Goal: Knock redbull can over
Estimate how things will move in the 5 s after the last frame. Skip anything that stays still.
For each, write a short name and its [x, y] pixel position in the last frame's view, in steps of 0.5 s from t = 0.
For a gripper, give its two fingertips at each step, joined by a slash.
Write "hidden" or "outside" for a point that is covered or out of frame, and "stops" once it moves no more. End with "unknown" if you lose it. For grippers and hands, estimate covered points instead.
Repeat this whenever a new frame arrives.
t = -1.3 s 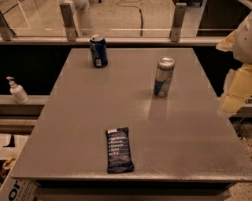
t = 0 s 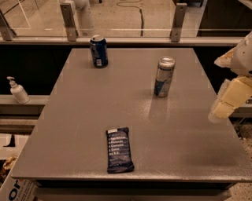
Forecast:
robot gripper: [214, 118]/[216, 62] [208, 114]/[217, 67] [203, 108]/[216, 68] [197, 101]/[213, 66] [193, 93]/[208, 63] [190, 92]/[207, 63] [181, 90]/[201, 62] [167, 86]/[193, 61] [153, 84]/[182, 59] [143, 84]/[173, 56] [137, 83]/[169, 53]

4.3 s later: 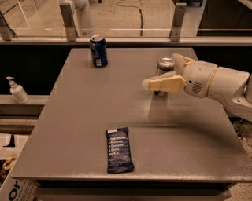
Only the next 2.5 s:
silver and blue Red Bull can: [164, 77] [161, 78] [161, 79] [162, 80] [164, 81] [134, 73]
robot gripper: [144, 84]/[175, 57] [139, 84]/[170, 54] [139, 86]/[170, 55] [142, 89]/[173, 58] [144, 93]/[176, 60] [149, 94]/[180, 63]

